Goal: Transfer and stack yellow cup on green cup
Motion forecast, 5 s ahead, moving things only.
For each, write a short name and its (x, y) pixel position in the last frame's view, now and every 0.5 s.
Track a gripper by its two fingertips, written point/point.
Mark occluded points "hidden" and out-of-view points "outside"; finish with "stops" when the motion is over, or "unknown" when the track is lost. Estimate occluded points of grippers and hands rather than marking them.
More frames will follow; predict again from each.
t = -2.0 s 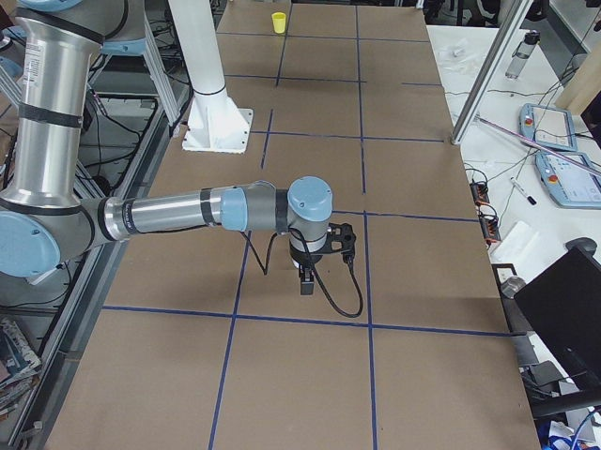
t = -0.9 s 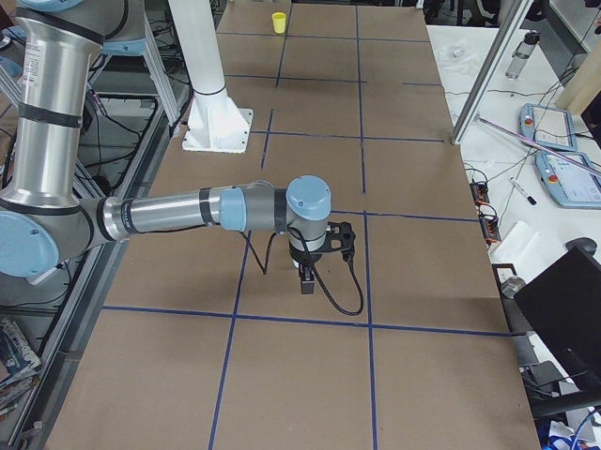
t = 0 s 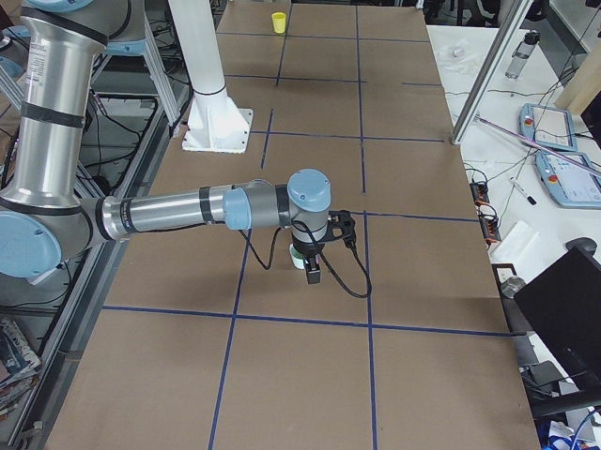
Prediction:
robot's left gripper: outside (308, 3)/(314, 12) (308, 13)/(318, 22) (301, 13)/(314, 22) (294, 10)/(308, 18) (282, 12)/(297, 17) (277, 16)/(292, 18) (274, 18)/(289, 20) (272, 22)/(287, 24) (271, 23)/(285, 24) (267, 24)/(282, 24)
robot's right gripper: (305, 249)/(312, 279) (305, 249)/(311, 279) (304, 251)/(310, 281) (303, 252)/(309, 281) (303, 253)/(309, 283) (302, 255)/(308, 285) (298, 257)/(304, 287) (296, 259)/(301, 289) stops

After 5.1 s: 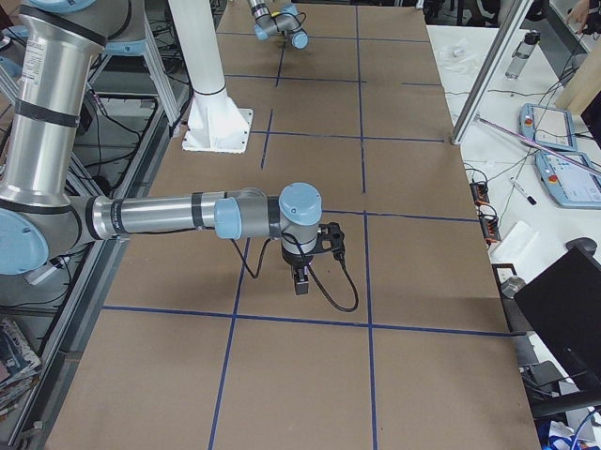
yellow cup: (279, 22) (279, 22) (279, 22) (278, 18) (284, 14) (295, 11) (317, 9) (347, 11) (366, 25) (370, 47) (359, 64)
robot's left gripper: (266, 24)/(281, 24) (263, 26)/(277, 26) (263, 25)/(277, 25) (264, 23)/(274, 23) (263, 16)/(273, 16) (280, 10)/(290, 12) (309, 9)/(319, 12) (338, 14)/(348, 19) (361, 28)/(368, 36) (368, 52)/(371, 61) (359, 77)/(356, 86)
robot's right gripper: (294, 258)/(299, 289) (294, 258)/(299, 288) (294, 258)/(299, 288) (294, 257)/(300, 287) (294, 254)/(300, 284) (295, 250)/(301, 280) (296, 249)/(301, 279) (295, 250)/(301, 280) (296, 249)/(302, 279) (297, 247)/(303, 277) (305, 234)/(315, 262)

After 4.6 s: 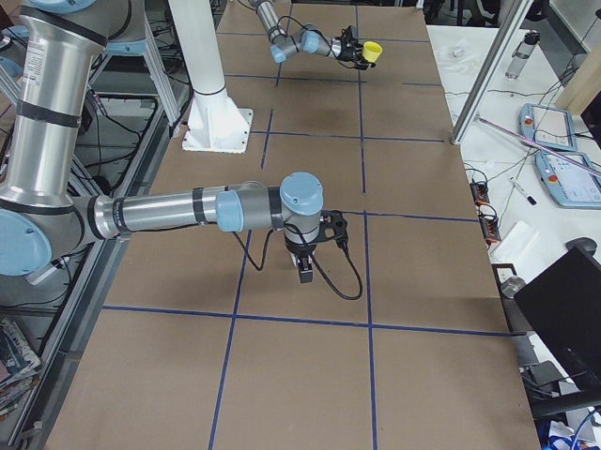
yellow cup: (371, 52) (355, 68) (340, 84) hidden hidden (312, 99) (309, 100) (307, 101) stops
robot's left gripper: (367, 57)/(369, 67) (356, 81)/(351, 90) (342, 93)/(332, 99) (332, 99)/(319, 103) (326, 102)/(313, 106) (322, 105)/(308, 109) (319, 107)/(304, 112) (314, 109)/(300, 113) stops
robot's right gripper: (298, 246)/(305, 276) (307, 229)/(318, 257) (327, 197)/(341, 221) (337, 147)/(346, 171) (330, 107)/(334, 130) (317, 96)/(319, 118) (309, 96)/(310, 118) (310, 97)/(312, 118) (314, 95)/(314, 116) (310, 95)/(311, 116) (306, 96)/(307, 116)

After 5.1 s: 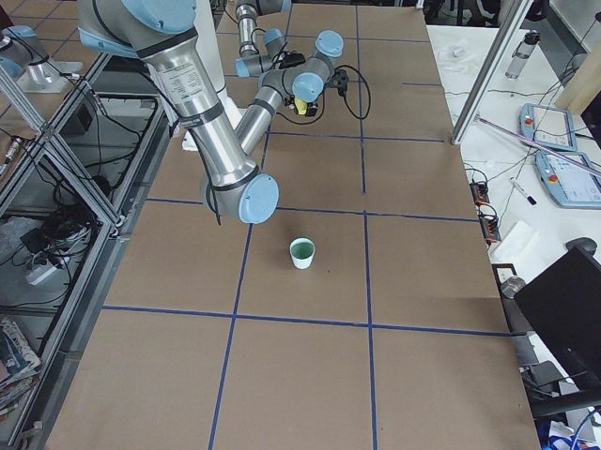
yellow cup: (302, 102) (302, 102) (302, 102) (306, 103) (311, 112) (325, 146) (333, 180) (323, 213) (314, 230) (308, 239) (305, 242)
robot's left gripper: (310, 109)/(296, 114) (310, 109)/(296, 114) (310, 109)/(296, 114) (313, 105)/(294, 112) (313, 104)/(294, 111) (313, 105)/(293, 111) (311, 106)/(292, 112) (322, 102)/(304, 110) (327, 101)/(310, 110) stops
robot's right gripper: (306, 97)/(307, 116) (305, 103)/(306, 112) (306, 107)/(306, 108) (305, 106)/(305, 108) (316, 111)/(316, 112) (334, 139)/(333, 139) (331, 185)/(330, 186) (316, 221)/(316, 222) (307, 240)/(307, 241) (305, 245)/(304, 246) (299, 246)/(298, 246)

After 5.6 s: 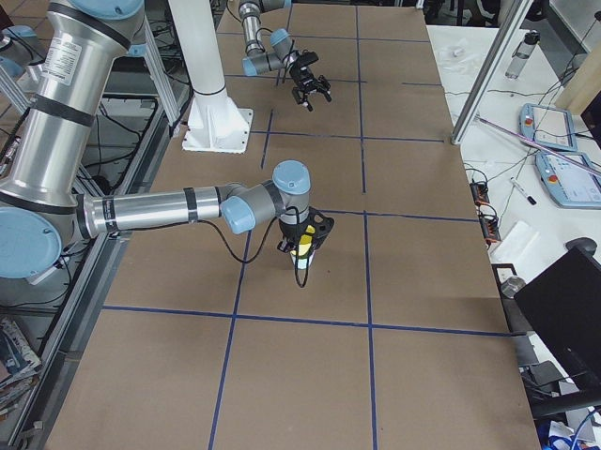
robot's left gripper: (326, 102)/(310, 111) (326, 102)/(309, 110) (326, 102)/(309, 111) (337, 101)/(321, 111) (357, 89)/(345, 101) (359, 73)/(352, 87) (362, 38)/(356, 52) (360, 4)/(354, 14) outside outside outside
robot's right gripper: (295, 247)/(294, 248) (297, 248)/(296, 249) (299, 246)/(295, 252) (309, 232)/(294, 255) (313, 235)/(301, 262) (312, 239)/(303, 267) (310, 238)/(303, 267) (309, 245)/(303, 274) (306, 256)/(303, 286) (306, 259)/(304, 290) (307, 262)/(307, 293)

